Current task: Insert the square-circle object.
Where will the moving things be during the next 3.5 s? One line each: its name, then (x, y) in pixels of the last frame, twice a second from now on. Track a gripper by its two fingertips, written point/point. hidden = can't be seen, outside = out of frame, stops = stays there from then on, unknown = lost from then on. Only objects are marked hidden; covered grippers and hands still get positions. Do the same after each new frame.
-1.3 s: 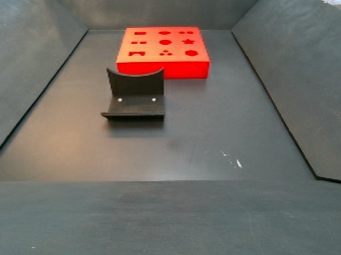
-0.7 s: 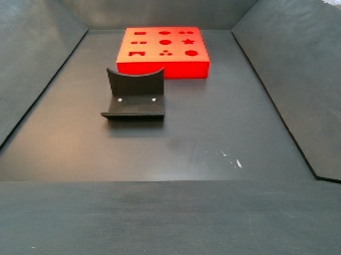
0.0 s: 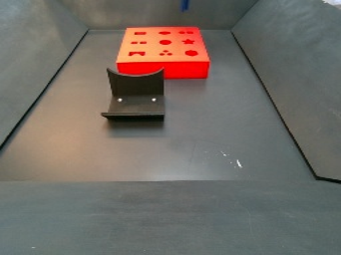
blue square-circle peg: (185, 2) (189, 3) (189, 4) (185, 5) (184, 9) (187, 13) (188, 18) (185, 25)
robot gripper: outside outside outside outside outside outside (188, 14)/(188, 11) (185, 23)/(185, 20)

